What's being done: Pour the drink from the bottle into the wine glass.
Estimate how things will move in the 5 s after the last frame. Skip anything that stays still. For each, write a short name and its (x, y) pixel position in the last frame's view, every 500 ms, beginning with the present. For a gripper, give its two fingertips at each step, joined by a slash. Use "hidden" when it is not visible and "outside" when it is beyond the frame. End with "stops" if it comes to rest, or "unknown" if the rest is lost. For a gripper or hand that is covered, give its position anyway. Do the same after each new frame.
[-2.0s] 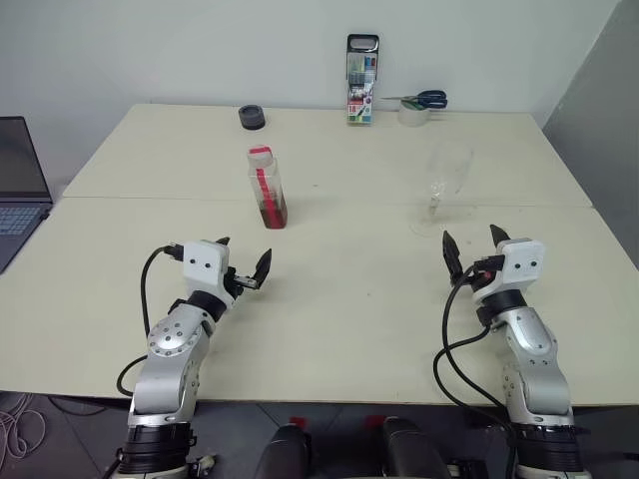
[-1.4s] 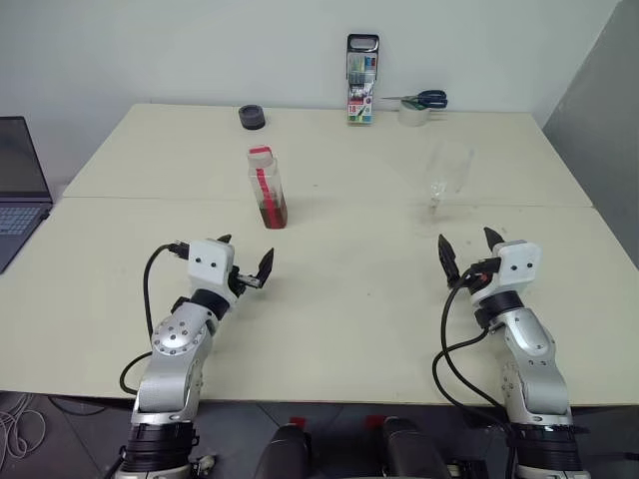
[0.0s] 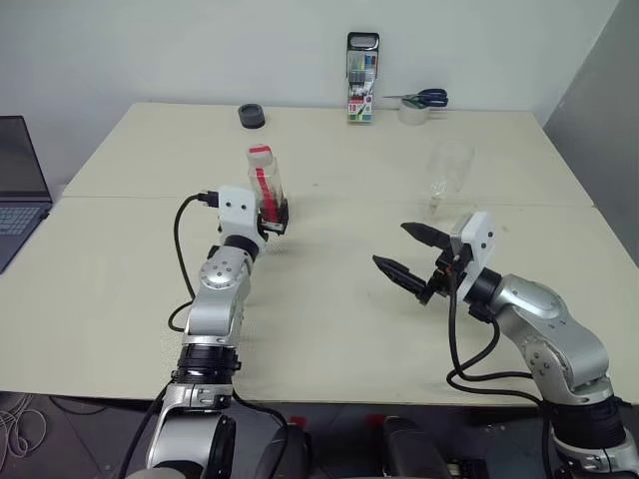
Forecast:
clear drink bottle with red tape: (268, 190) (268, 190) (268, 190) (269, 190) (275, 192) (303, 200) (330, 218) (357, 237) (379, 252) (374, 259) (375, 257)
bottle cap with red stripe: (261, 155) (261, 155) (261, 155) (262, 155) (268, 158) (298, 165) (329, 183) (361, 201) (386, 216) (380, 226) (381, 224)
left gripper: (245, 194)/(287, 199) (245, 182)/(289, 187) (245, 170)/(289, 174) (248, 164)/(291, 167) (257, 164)/(293, 168) (291, 169)/(319, 178) (329, 191)/(350, 204) (368, 214)/(380, 230) (399, 232)/(404, 249) (396, 238)/(402, 258) (396, 236)/(403, 256)
right gripper: (372, 255)/(400, 225) (368, 247)/(396, 215) (362, 242)/(389, 210) (362, 241)/(390, 209) (362, 240)/(391, 208) (366, 236)/(395, 202) (366, 229)/(391, 201) (365, 222)/(388, 199) (364, 216)/(382, 199) (368, 234)/(380, 201) (373, 228)/(399, 188)

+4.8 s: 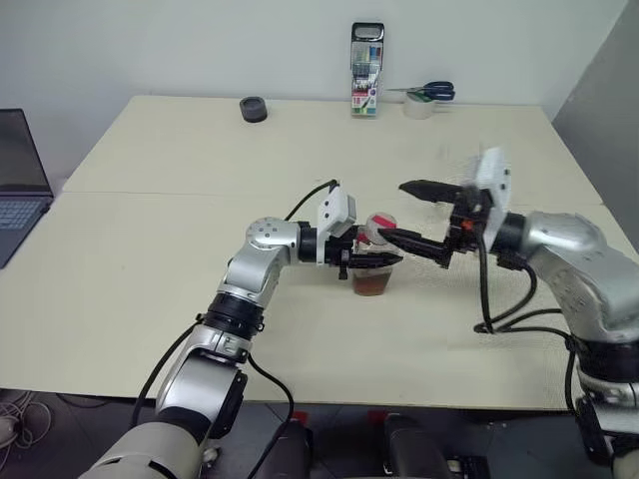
right gripper: (377, 231)/(398, 187) (366, 224)/(399, 191) (358, 219)/(392, 197) (360, 226)/(376, 205) (364, 240)/(380, 206) (357, 228)/(392, 196) (353, 214)/(385, 195) (358, 221)/(377, 201) (364, 236)/(371, 208) (354, 240)/(378, 197) (360, 229)/(391, 193)

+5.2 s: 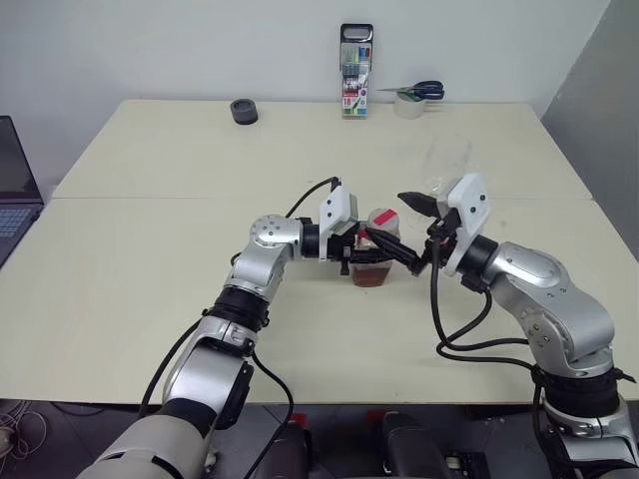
right gripper: (365, 229)/(397, 195) (374, 225)/(408, 193) (387, 232)/(421, 197) (365, 229)/(400, 194) (365, 224)/(400, 190) (376, 233)/(410, 197) (370, 236)/(402, 196) (354, 219)/(390, 182) (359, 219)/(395, 184) (365, 221)/(400, 187) (368, 225)/(403, 191)

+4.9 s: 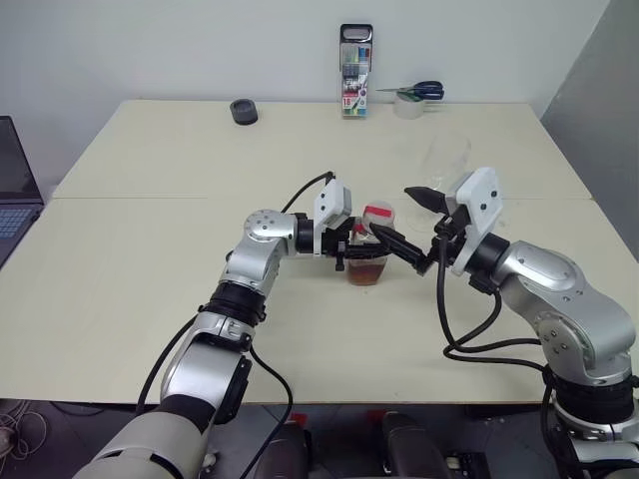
clear drink bottle with red tape: (370, 247) (370, 248) (369, 249) (369, 249) (354, 244) (328, 234) (272, 208) (227, 198) (218, 197) stops
bottle cap with red stripe: (378, 216) (378, 217) (377, 218) (377, 218) (396, 242) (426, 281) (431, 289) hidden hidden hidden hidden
left gripper: (390, 229)/(397, 249) (390, 229)/(397, 250) (390, 230)/(397, 250) (390, 230)/(397, 250) (371, 223)/(381, 243) (340, 210)/(354, 228) (271, 182)/(295, 194) (214, 172)/(244, 176) (203, 188)/(240, 192) (203, 208)/(248, 216) (212, 234)/(253, 247)
right gripper: (369, 224)/(404, 190) (364, 232)/(398, 195) (361, 230)/(392, 195) (361, 220)/(380, 199) (376, 242)/(395, 225) (401, 281)/(425, 267) (396, 279)/(423, 252) (331, 261)/(358, 226) (313, 264)/(340, 228) (310, 271)/(337, 237) (367, 267)/(399, 244)

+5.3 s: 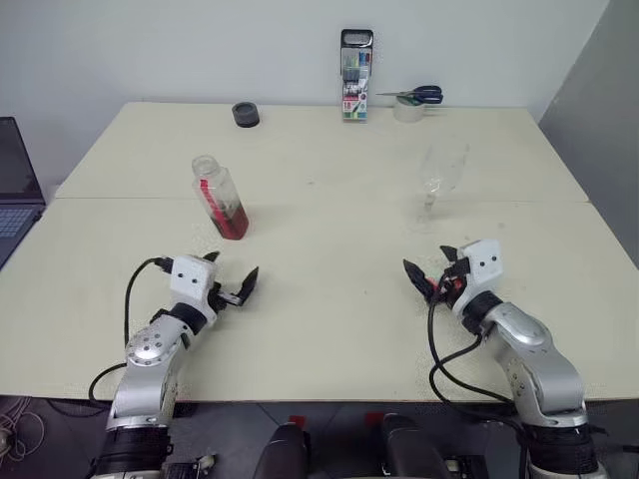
clear wine glass: (442, 185) (440, 184) (437, 182) (399, 189) (341, 204) (335, 206) (331, 206) (336, 206) (340, 206) stops
left gripper: (220, 251)/(259, 266) (257, 245)/(289, 268) (277, 237)/(305, 265) (277, 232)/(306, 262) (265, 223)/(297, 253) (264, 208)/(297, 239) (263, 199)/(299, 229) (245, 220)/(283, 243) (210, 242)/(251, 255) (198, 224)/(240, 235) (202, 211)/(244, 221)
right gripper: (403, 259)/(439, 245) (411, 231)/(442, 222) (414, 210)/(439, 202) (380, 211)/(398, 204) (324, 228)/(344, 218) (316, 237)/(342, 221) (317, 249)/(343, 228) (334, 271)/(356, 240) (343, 287)/(363, 246) (337, 280)/(359, 240) (332, 277)/(355, 237)

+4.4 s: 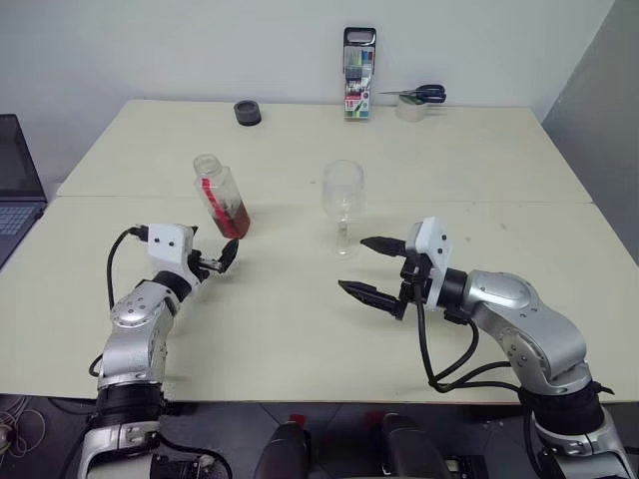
clear drink bottle with red tape: (217, 198) (219, 198) (221, 198) (222, 198) (235, 186) (279, 137) (289, 134) (293, 135) (288, 129) (286, 124) (286, 120)
left gripper: (197, 227)/(239, 237) (201, 214)/(243, 224) (205, 201)/(248, 210) (208, 192)/(249, 202) (224, 182)/(253, 192) (277, 124)/(301, 142) (296, 111)/(300, 146) (300, 112)/(298, 148) (294, 106)/(293, 143) (292, 100)/(289, 139) (294, 95)/(289, 135)
right gripper: (337, 280)/(359, 241) (333, 278)/(356, 237) (328, 275)/(352, 234) (326, 269)/(350, 228) (331, 260)/(357, 221) (353, 228)/(385, 195) (358, 210)/(394, 180) (360, 210)/(394, 178) (360, 212)/(394, 178) (359, 216)/(391, 182) (356, 221)/(388, 187)

